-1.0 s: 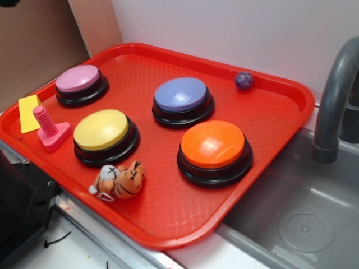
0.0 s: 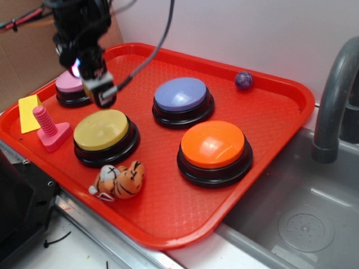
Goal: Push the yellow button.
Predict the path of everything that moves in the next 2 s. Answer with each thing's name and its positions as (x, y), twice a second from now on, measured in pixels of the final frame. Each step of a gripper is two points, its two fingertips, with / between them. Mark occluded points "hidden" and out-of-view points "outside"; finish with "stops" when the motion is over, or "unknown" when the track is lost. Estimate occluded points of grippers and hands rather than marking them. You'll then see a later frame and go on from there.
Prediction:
robot's right gripper: (80, 72)/(103, 93) (91, 104)/(110, 125) (92, 112)/(110, 135) (86, 97)/(106, 121) (78, 85)/(101, 106)

